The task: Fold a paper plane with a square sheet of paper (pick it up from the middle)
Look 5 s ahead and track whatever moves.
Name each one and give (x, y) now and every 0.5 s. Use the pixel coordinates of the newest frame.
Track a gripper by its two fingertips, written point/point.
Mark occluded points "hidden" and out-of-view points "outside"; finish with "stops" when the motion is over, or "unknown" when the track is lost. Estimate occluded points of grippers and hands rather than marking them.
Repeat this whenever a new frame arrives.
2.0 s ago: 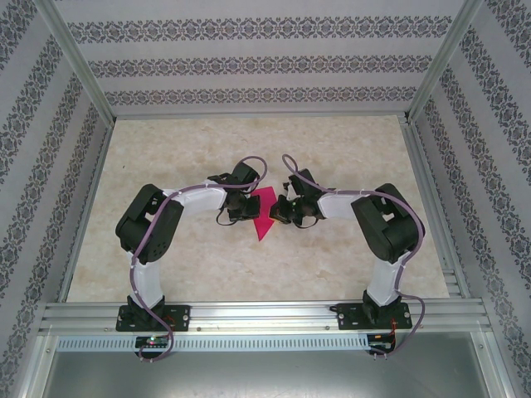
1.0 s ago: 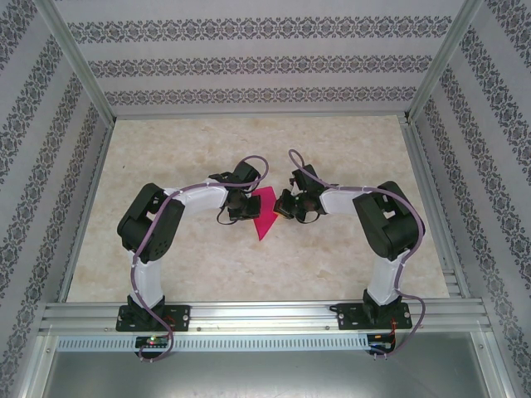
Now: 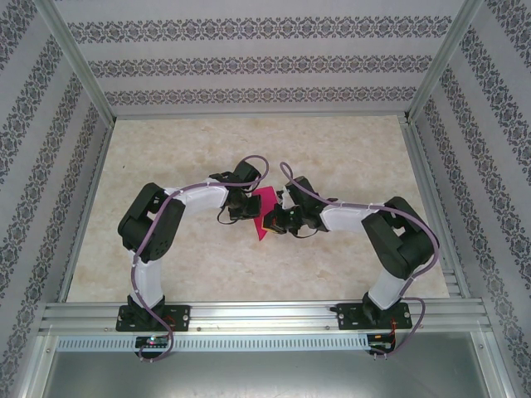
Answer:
robot's right gripper: (262, 227)/(262, 227) (262, 232)/(262, 233) (262, 233)/(262, 233) (261, 232)/(262, 232) (261, 232)/(261, 232) (261, 232)/(261, 232) (261, 232)/(261, 232) (261, 232)/(261, 232) (265, 222)/(265, 222) (267, 218)/(267, 218) (271, 214)/(271, 214)

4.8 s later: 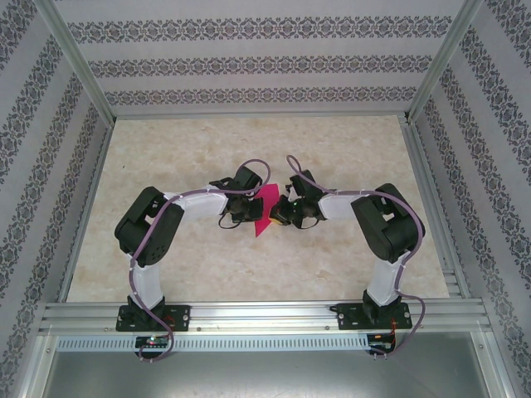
robot's left gripper: (258, 217)/(258, 217) (258, 217)/(258, 217) (259, 217)/(262, 217) (266, 231)/(269, 230) (262, 230)/(265, 229) (257, 232)/(260, 231) stops
robot's right gripper: (270, 218)/(270, 218) (273, 208)/(273, 209) (275, 211)/(275, 211) (275, 211)/(275, 211) (275, 211)/(275, 211) (275, 211)/(275, 211) (275, 211)/(276, 211) (274, 202)/(274, 202) (265, 217)/(265, 217) stops

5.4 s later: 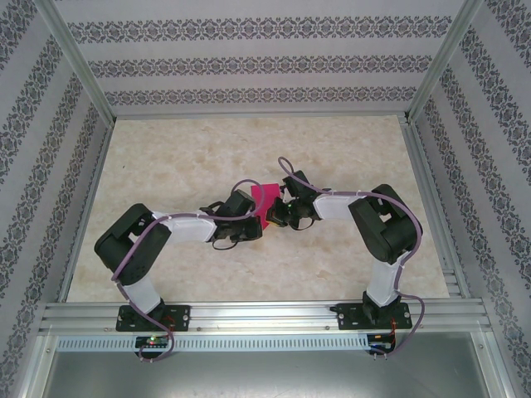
robot's left gripper: (259, 233)/(259, 233) (255, 236)/(255, 236) (261, 228)/(261, 228) (260, 230)/(260, 230) (260, 229)/(260, 229) (260, 229)/(260, 229) (260, 229)/(260, 229) (261, 229)/(261, 229) (262, 214)/(264, 214) (258, 216)/(258, 216) (257, 217)/(257, 217)
robot's right gripper: (267, 221)/(267, 221) (267, 221)/(267, 221) (267, 221)/(267, 221) (267, 221)/(267, 221) (286, 206)/(286, 206) (269, 209)/(269, 209) (273, 215)/(273, 215) (290, 203)/(290, 203) (286, 201)/(293, 206) (279, 208)/(286, 212) (278, 208)/(283, 212)

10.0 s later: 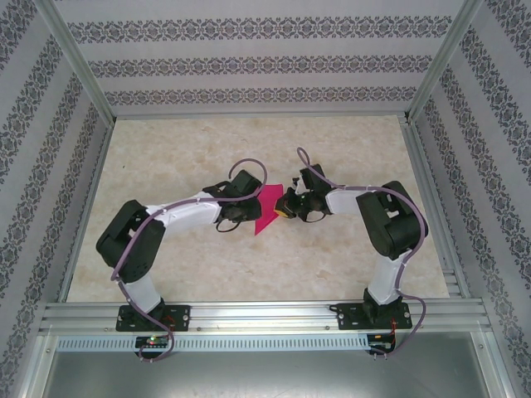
folded red paper: (268, 206) (274, 208) (280, 209) (285, 210) (285, 210) (285, 211) (284, 213) stops
robot's left gripper: (250, 213)/(256, 212) (243, 203)/(262, 202) (263, 206)/(278, 214) (272, 211)/(281, 222) (275, 213)/(278, 217) (275, 219)/(276, 220) (274, 221)/(275, 221) (274, 222)/(276, 223) (270, 223)/(279, 224) (264, 215)/(272, 214) (269, 223)/(276, 222)
robot's right gripper: (275, 210)/(275, 210) (288, 195)/(289, 195) (286, 205)/(286, 205) (287, 206)/(287, 206) (284, 204)/(288, 208) (288, 199)/(298, 210) (285, 206)/(292, 212) (283, 210)/(291, 217) stops

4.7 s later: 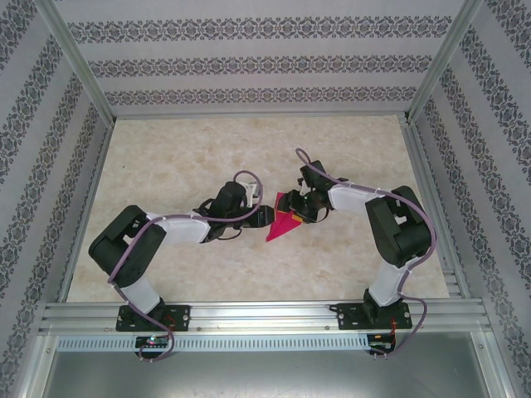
robot's left gripper: (268, 216)/(275, 215) (268, 223)/(274, 222) (267, 233)/(272, 234) (267, 232)/(269, 233) (265, 232)/(267, 232) (266, 230)/(270, 232) (273, 222)/(278, 224) (278, 222)/(280, 223) stops

